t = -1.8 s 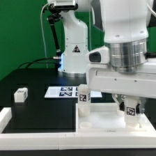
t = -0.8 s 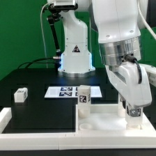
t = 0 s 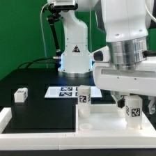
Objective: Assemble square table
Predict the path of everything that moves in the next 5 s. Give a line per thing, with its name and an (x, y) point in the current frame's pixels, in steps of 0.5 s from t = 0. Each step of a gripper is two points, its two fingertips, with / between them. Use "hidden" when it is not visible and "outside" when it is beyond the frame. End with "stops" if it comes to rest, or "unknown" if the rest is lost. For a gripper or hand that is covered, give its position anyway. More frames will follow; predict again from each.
gripper: (123, 107)/(147, 112) (120, 108)/(148, 107) (128, 107)/(141, 108) (129, 105)/(138, 109) (135, 106)/(141, 111) (125, 105)/(150, 110) (124, 107)/(153, 108) (129, 108)/(151, 108) (131, 107)/(143, 110) (137, 108)/(141, 112) (137, 107)/(152, 114)

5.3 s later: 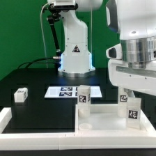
gripper: (136, 106)/outside (123, 109)/(150, 112) (121, 112)/(147, 112) (130, 111)/(141, 113) (134, 110)/(139, 114) (130, 108)/(143, 117) (125, 108)/(151, 113) (121, 111)/(150, 110) (127, 110)/(144, 111) (130, 109)/(140, 112) (134, 109)/(137, 114)

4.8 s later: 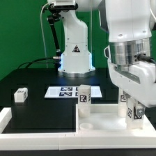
gripper: (132, 109)/(138, 113) (135, 109)/(136, 114) (130, 108)/(148, 115) (121, 110)/(149, 113) (125, 112)/(148, 112) (129, 111)/(141, 113) (130, 110)/(137, 114) (134, 110)/(135, 115) (134, 110)/(134, 116) (126, 89)/(128, 97) (125, 87)/(127, 95)

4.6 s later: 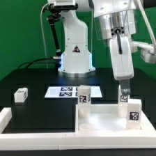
gripper: (125, 86)/(126, 94) (125, 87)/(127, 95) (97, 79)/(103, 84) (82, 79)/(96, 82) (65, 85)/(86, 85) (30, 90)/(52, 90) (23, 91)/(46, 90) (18, 97)/(38, 94) (11, 97)/(31, 94) (8, 97)/(27, 94) (8, 97)/(27, 95)

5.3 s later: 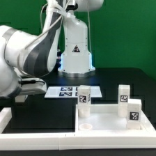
white table leg: (21, 95) (21, 95) (22, 89) (23, 78) (26, 81) (36, 84) (51, 91) (77, 95) (87, 103) (90, 108) (88, 108)
gripper: (11, 96)/(29, 94) (16, 95)/(24, 94) (16, 95)/(24, 94) (19, 74)/(29, 73) (23, 81)/(33, 80) (30, 81)/(40, 81) (41, 86)/(52, 86) (76, 90)/(89, 90) (78, 94)/(91, 94) (83, 102)/(96, 103) (83, 102)/(96, 102)

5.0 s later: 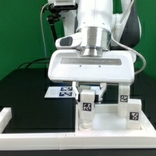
white table leg: (134, 115) (133, 114) (133, 114) (133, 114) (133, 114) (133, 114) (133, 114) (132, 114) (130, 114) (133, 113) (133, 113)
white table leg: (88, 108) (86, 110) (85, 111) (85, 111) (85, 111) (85, 111) (85, 111) (84, 111) (83, 111) (86, 112) (86, 112)
gripper: (83, 102)/(96, 102) (80, 104)/(92, 105) (76, 106)/(96, 108) (72, 106)/(100, 108) (69, 99)/(98, 101) (67, 102)/(94, 103) (70, 104)/(93, 107) (77, 104)/(87, 107) (77, 104)/(82, 109) (83, 104)/(82, 111) (83, 101)/(91, 112)

